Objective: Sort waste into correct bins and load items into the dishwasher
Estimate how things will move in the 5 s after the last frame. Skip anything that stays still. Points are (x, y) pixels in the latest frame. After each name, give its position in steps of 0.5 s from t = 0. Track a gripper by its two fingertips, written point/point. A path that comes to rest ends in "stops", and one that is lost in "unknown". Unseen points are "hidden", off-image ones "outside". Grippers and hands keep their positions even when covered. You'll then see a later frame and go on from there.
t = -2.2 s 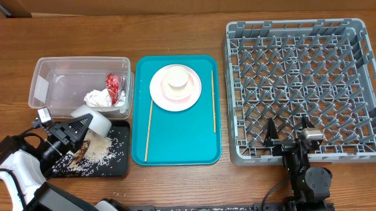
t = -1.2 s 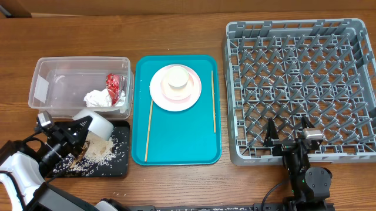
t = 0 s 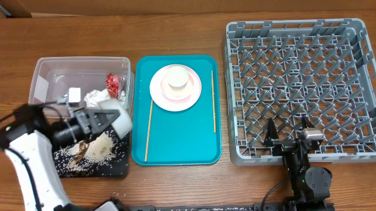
pale grey bowl: (115, 119) (151, 120) hidden hidden hidden hidden (175, 125) (175, 125) (175, 125) hidden hidden
robot's left gripper: (117, 112)/(117, 112) (161, 116)/(161, 116) (198, 125)/(198, 125) (197, 134)/(197, 134) (191, 131)/(197, 132) (187, 130)/(196, 131) (182, 126)/(187, 127) (183, 129)/(183, 129) (177, 132)/(177, 132) (173, 136)/(173, 136) (167, 140)/(167, 140)

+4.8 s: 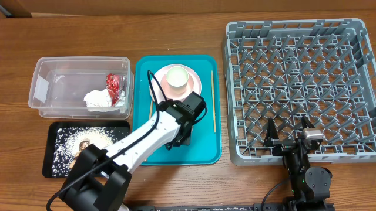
robot's left gripper: (170, 139)/(170, 139) (162, 122)/(163, 122) (142, 112)/(149, 111) (148, 108)/(149, 107) (152, 97)/(152, 97) (131, 85)/(131, 85) (132, 108)/(132, 107) (139, 86)/(150, 82) (159, 79)/(166, 76) (169, 84)/(175, 82) (169, 84)/(169, 84)
robot's right gripper: (270, 120)/(301, 117) (270, 120)/(301, 117) (270, 120)/(301, 117) (270, 120)/(302, 117) (274, 117)/(308, 114) (261, 85)/(291, 81) (223, 94)/(224, 93) (214, 97)/(220, 96) (223, 97)/(231, 97) (226, 97)/(235, 96) (227, 97)/(239, 96)

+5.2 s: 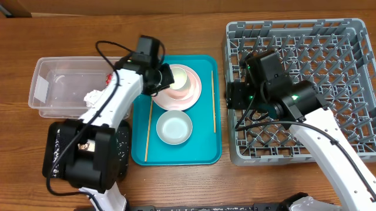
white cup: (176, 79) (192, 71) (202, 79) (210, 84) (206, 80) (203, 75) (202, 70) (202, 67) (204, 67) (204, 64) (203, 63)
robot's left gripper: (167, 82)/(167, 82) (183, 73)/(183, 73) (188, 77)/(188, 77) (200, 85)/(200, 85) (197, 82)/(197, 82) (197, 71)/(197, 71) (198, 64)/(197, 64) (198, 63)/(198, 63) (201, 65)/(201, 65) (200, 67)/(200, 67) (202, 70)/(202, 68)
robot's right gripper: (225, 96)/(245, 95) (218, 104)/(244, 94) (211, 110)/(233, 91) (205, 103)/(224, 83) (204, 98)/(219, 79) (203, 94)/(217, 75) (203, 94)/(217, 74) (202, 94)/(216, 74) (204, 90)/(216, 73) (204, 86)/(216, 70) (204, 82)/(216, 66)

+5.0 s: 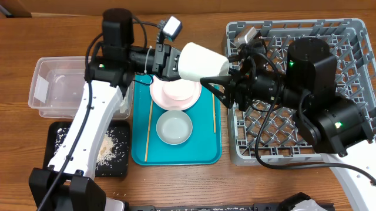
white cup: (203, 63) (209, 59) (229, 58) (244, 66) (250, 74) (256, 77) (255, 85) (254, 87) (251, 90) (247, 94) (247, 95)
robot's left gripper: (202, 70)/(202, 68) (191, 63)/(191, 60) (180, 58)/(180, 55) (180, 68)/(180, 64) (174, 79)/(179, 74) (170, 80)/(177, 75) stops
robot's right gripper: (204, 82)/(216, 66) (209, 79)/(224, 65) (222, 77)/(240, 67) (242, 82)/(262, 79) (241, 88)/(261, 87) (249, 89)/(269, 89) (247, 96)/(266, 96) (247, 99)/(266, 99) (246, 101)/(265, 100) (245, 102)/(266, 101) (252, 100)/(257, 100)

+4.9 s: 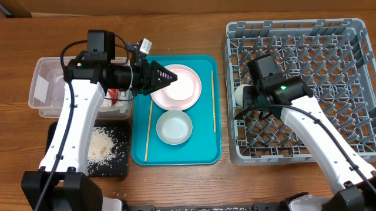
robot's left gripper: (170, 82)/(176, 77) (169, 82)/(175, 78) (169, 83)/(175, 78) (169, 83)/(176, 78) (170, 84)/(175, 80) (169, 84)/(175, 80) (169, 84)/(174, 80) (166, 86)/(172, 82) (163, 90)/(170, 86) stops
robot's right gripper: (251, 100)/(260, 100) (250, 98)/(254, 98) (246, 94)/(250, 94) (242, 89)/(246, 89) (256, 92)/(256, 92) (248, 91)/(248, 91) (246, 84)/(247, 85) (238, 88)/(244, 88) (237, 107)/(244, 107) (227, 119)/(235, 118) (232, 123)/(237, 122)

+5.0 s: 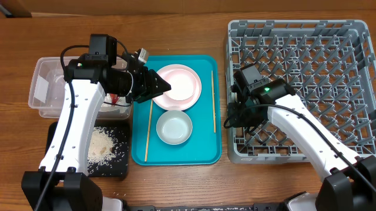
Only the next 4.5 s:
pale grey bowl: (174, 127) (174, 127) (174, 127) (174, 127) (174, 127) (174, 127) (174, 127) (176, 126) (180, 125) (184, 123)
robot's left gripper: (163, 92)/(170, 87) (163, 92)/(169, 88) (163, 92)/(170, 88) (159, 94)/(167, 89) (137, 106)/(146, 103) (110, 86)/(116, 84) (71, 88)/(105, 73) stops
robot's right gripper: (232, 123)/(237, 122) (233, 125)/(237, 125) (232, 126)/(241, 125) (224, 99)/(244, 96) (212, 100)/(241, 96) (179, 95)/(182, 94) (142, 136)/(142, 136) (154, 133)/(154, 133) (154, 133)/(154, 133) (164, 126)/(164, 126)

